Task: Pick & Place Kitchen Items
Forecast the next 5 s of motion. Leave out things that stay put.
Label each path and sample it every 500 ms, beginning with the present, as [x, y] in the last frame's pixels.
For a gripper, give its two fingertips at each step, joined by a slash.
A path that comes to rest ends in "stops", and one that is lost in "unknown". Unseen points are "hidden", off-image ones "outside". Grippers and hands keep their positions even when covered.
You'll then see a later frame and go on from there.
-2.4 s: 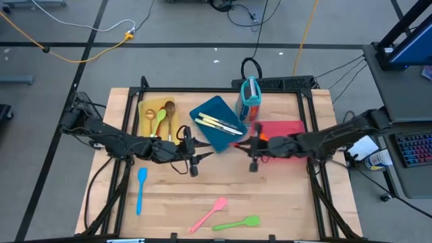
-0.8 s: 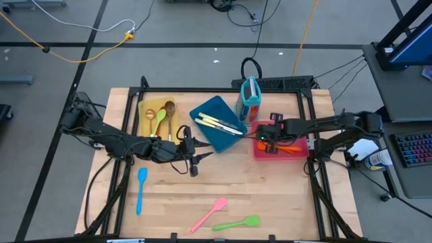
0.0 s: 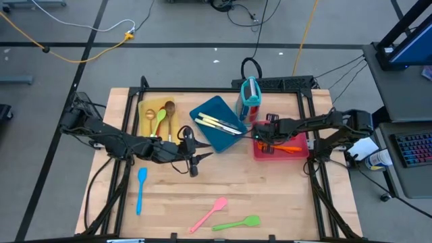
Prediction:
robot's left gripper: [211, 145]/[213, 153] [211, 146]/[212, 153] [208, 147]/[210, 154] [207, 157]/[208, 164] [204, 166]/[205, 173] [202, 173]/[202, 180] [200, 177]/[200, 184] [197, 177]/[198, 183] [161, 171]/[166, 174] [142, 171]/[148, 173] [133, 172]/[139, 174]
robot's right gripper: [265, 133]/[266, 129] [264, 135]/[265, 128] [253, 141]/[254, 133] [246, 165]/[246, 156] [241, 179]/[240, 168] [239, 190]/[237, 179] [235, 199]/[232, 189] stops

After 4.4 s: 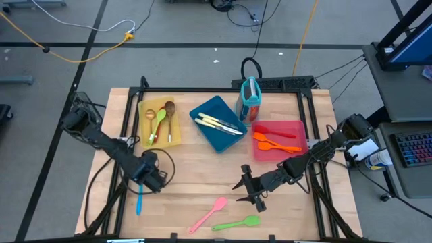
robot's left gripper: [144, 170]/[150, 173] [134, 172]/[140, 174] [135, 174]/[141, 175] [138, 174]/[144, 176] [136, 175]/[142, 177] [134, 172]/[140, 175] [126, 177]/[135, 181] [131, 180]/[140, 183] [134, 182]/[140, 183] [143, 179]/[144, 179] [141, 180]/[144, 181]

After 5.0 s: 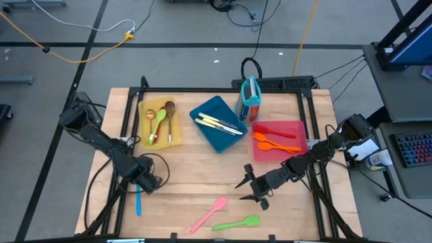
blue silicone spatula: [138, 191] [138, 191] [138, 191] [137, 192] [137, 192] [135, 194] [134, 194] [134, 195] [136, 194] [155, 188] [155, 188]
robot's left gripper: [141, 180]/[144, 181] [132, 175]/[138, 177] [132, 176]/[139, 178] [125, 178]/[136, 181] [131, 179]/[139, 180] [125, 183]/[136, 185] [126, 188]/[135, 189] [132, 189]/[138, 189] [137, 189]/[139, 189] [157, 181]/[157, 181] [156, 176]/[160, 178]

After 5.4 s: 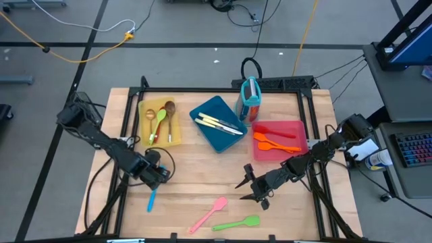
blue silicone spatula: [155, 188] [154, 188] [152, 188] [150, 188] [150, 188] [154, 185] [177, 172] [201, 160] [218, 152] [223, 149] [224, 147]
robot's left gripper: [154, 170]/[161, 173] [151, 170]/[160, 174] [149, 170]/[156, 175] [145, 168]/[154, 173] [147, 170]/[156, 175] [156, 174]/[156, 175] [179, 162]/[180, 162] [207, 152]/[207, 153] [224, 149]/[224, 151] [229, 144]/[229, 145] [229, 144]/[229, 145]
robot's right gripper: [239, 198]/[235, 188] [239, 198]/[235, 188] [239, 198]/[235, 188] [239, 198]/[235, 188] [239, 198]/[235, 188] [239, 198]/[235, 188] [232, 190]/[229, 179] [223, 164]/[222, 153] [222, 155]/[222, 144] [222, 150]/[222, 142] [222, 146]/[222, 145]

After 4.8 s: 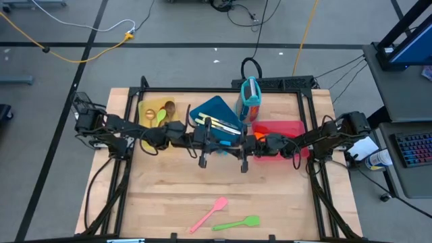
blue silicone spatula: [223, 147] [230, 144] [242, 138] [266, 132] [276, 136] [278, 139] [276, 145] [275, 147] stops
robot's left gripper: [229, 144]/[229, 145] [229, 143]/[229, 144] [229, 137]/[229, 145] [229, 138]/[229, 147] [228, 139]/[228, 147] [228, 141]/[228, 149] [227, 143]/[227, 151] [226, 151]/[225, 159] [221, 163]/[221, 171] [218, 173]/[217, 182] [218, 171]/[217, 179]
robot's right gripper: [222, 147]/[222, 144] [222, 146]/[222, 145] [234, 136]/[234, 136] [261, 129]/[261, 129] [270, 133]/[270, 133] [272, 137]/[273, 136] [269, 145]/[270, 143] [267, 146]/[269, 140] [257, 140]/[259, 135] [247, 158]/[246, 148] [245, 191]/[242, 180]

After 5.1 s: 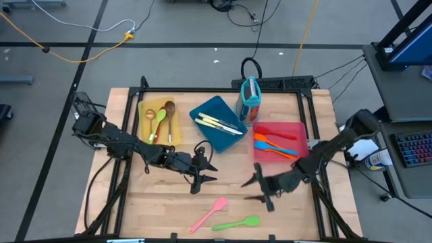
green silicone spatula: [238, 223] [238, 223] [238, 223] [238, 223] [238, 222] [238, 221] [237, 223] [240, 216] [251, 185] [269, 156] [277, 147]
robot's right gripper: [244, 198]/[241, 187] [246, 227]/[242, 217] [245, 229]/[243, 219] [251, 224]/[249, 213] [255, 219]/[254, 211] [254, 221]/[254, 217] [251, 223]/[251, 222] [250, 216]/[250, 215] [264, 184]/[264, 183] [284, 155]/[284, 154] [297, 150]/[297, 149]

